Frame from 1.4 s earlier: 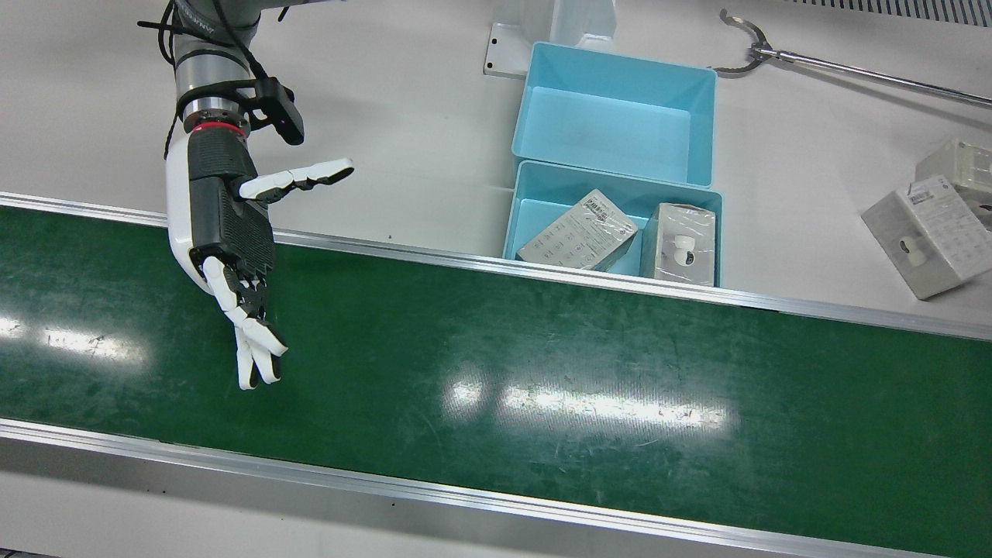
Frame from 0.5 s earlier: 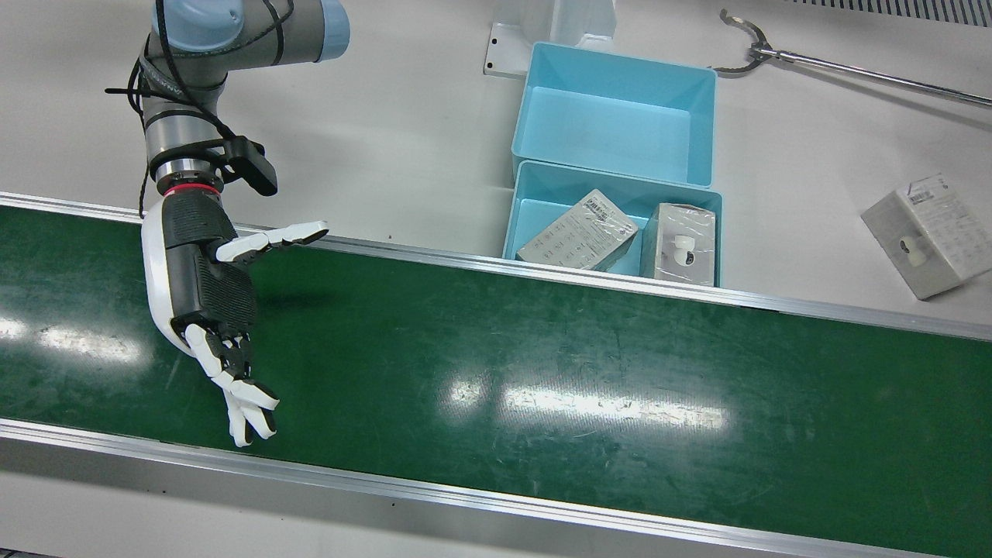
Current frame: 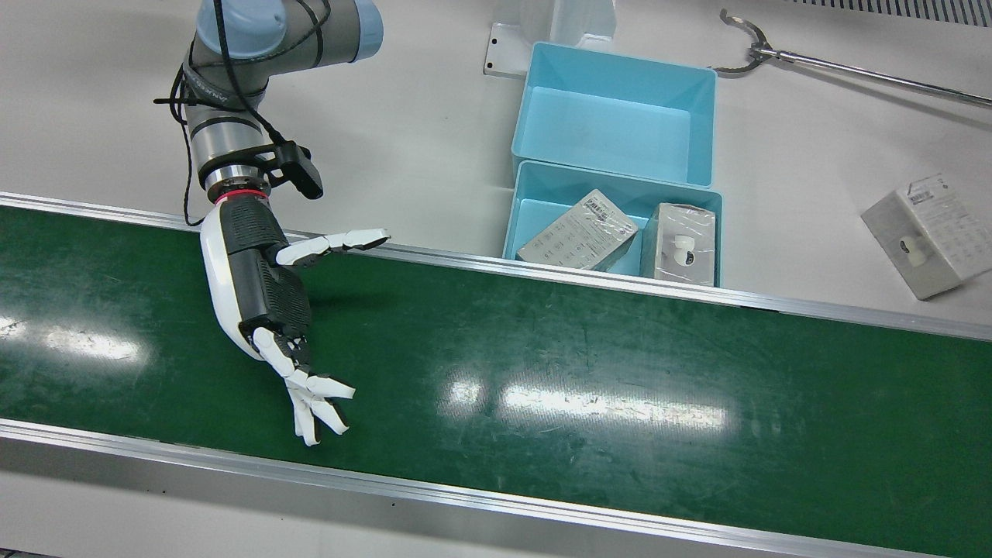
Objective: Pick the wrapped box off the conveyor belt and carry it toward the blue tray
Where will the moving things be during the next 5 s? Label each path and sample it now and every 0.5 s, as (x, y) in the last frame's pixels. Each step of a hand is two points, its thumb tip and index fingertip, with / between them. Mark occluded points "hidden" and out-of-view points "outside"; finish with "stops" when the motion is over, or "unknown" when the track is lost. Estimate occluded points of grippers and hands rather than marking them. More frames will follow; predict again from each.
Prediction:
plastic-wrapped white box: hidden hidden hidden hidden hidden (986, 443) (980, 437) (973, 430) (966, 423) (939, 417) (908, 411)
five-fingered robot hand: (387, 236)/(353, 392) (411, 220)/(380, 370) (434, 205)/(406, 348) (457, 189)/(432, 325) (397, 200)/(363, 349) (337, 210)/(294, 373) (339, 219)/(295, 388) (356, 228)/(314, 401) (373, 237)/(333, 413) (380, 237)/(340, 416) (385, 234)/(345, 417)

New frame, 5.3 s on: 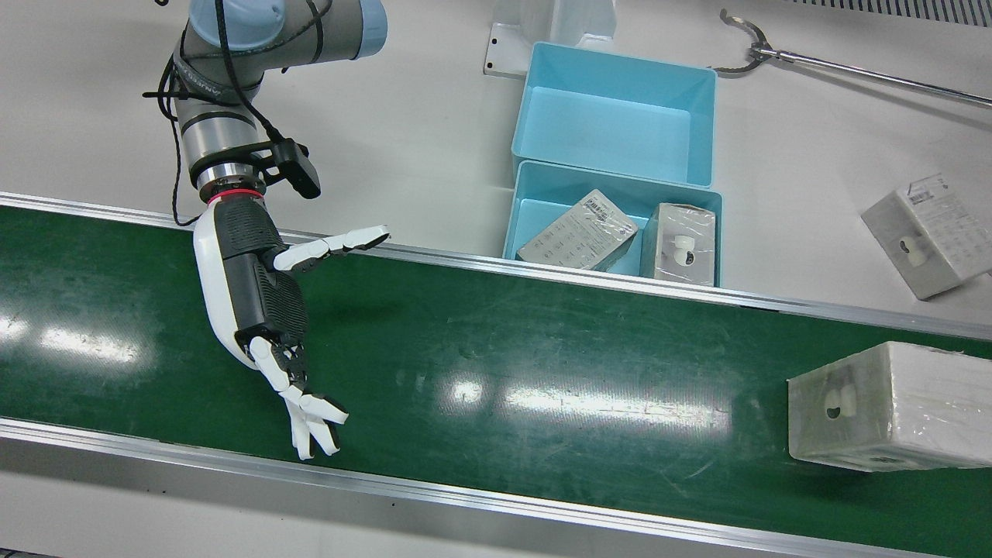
plastic-wrapped white box: (890, 408) (853, 402) (815, 396) (775, 389) (735, 384) (696, 379) (656, 374) (617, 369) (579, 362) (537, 357) (495, 351)
five-fingered robot hand: (387, 233)/(347, 417) (394, 233)/(358, 412) (400, 233)/(365, 408) (398, 236)/(361, 409) (396, 237)/(358, 409) (394, 238)/(356, 412) stops

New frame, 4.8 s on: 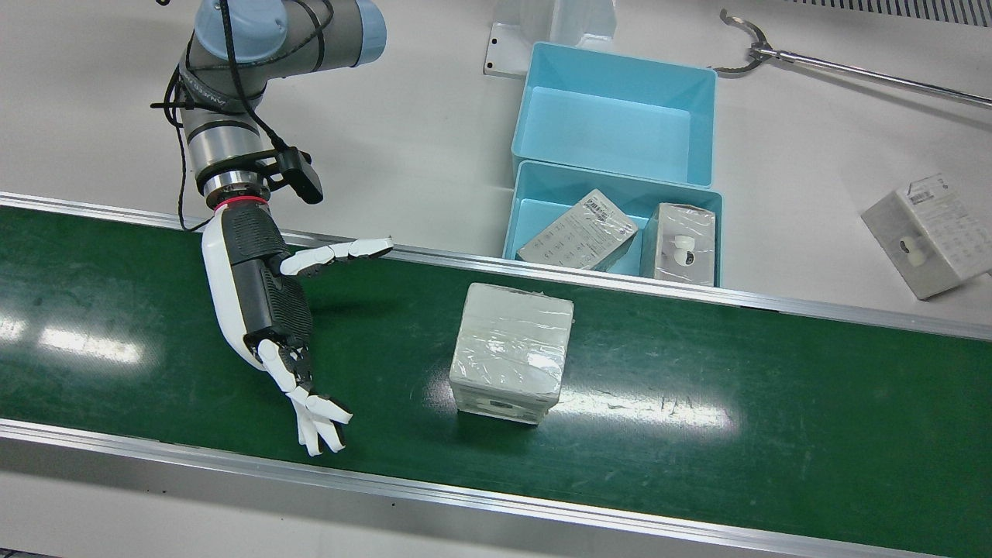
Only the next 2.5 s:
plastic-wrapped white box: (511, 353) (470, 348) (428, 343) (409, 325) (405, 299) (401, 272)
five-fingered robot hand: (392, 243)/(352, 415) (393, 244)/(355, 416) (395, 245)/(358, 417) (397, 236)/(368, 402) (399, 222)/(381, 377) (402, 207)/(395, 352)

